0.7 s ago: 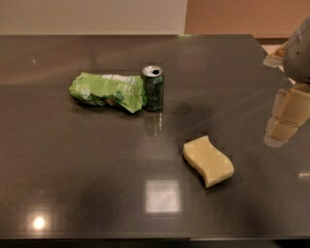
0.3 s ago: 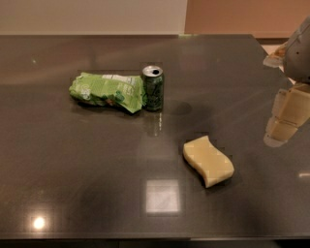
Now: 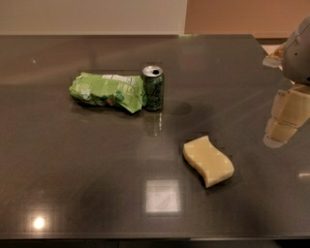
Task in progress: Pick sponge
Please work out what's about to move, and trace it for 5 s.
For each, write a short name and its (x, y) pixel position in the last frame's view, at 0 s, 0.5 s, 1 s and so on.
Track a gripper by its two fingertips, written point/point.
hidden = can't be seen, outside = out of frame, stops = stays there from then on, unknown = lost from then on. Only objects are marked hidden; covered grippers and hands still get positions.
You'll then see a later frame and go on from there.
yellow sponge: (208, 161) (208, 161) (208, 161) (208, 161) (208, 161) (208, 161) (208, 161) (208, 162) (209, 159) (212, 141) (214, 125)
robot gripper: (272, 145)/(265, 63) (258, 160)/(248, 79) (244, 176)/(234, 96) (231, 189)/(224, 112) (219, 198)/(217, 123) (213, 199)/(214, 131) (208, 200)/(211, 139) (206, 188)/(210, 149) (209, 178)/(211, 147) (215, 161)/(214, 128) (220, 145)/(215, 112)

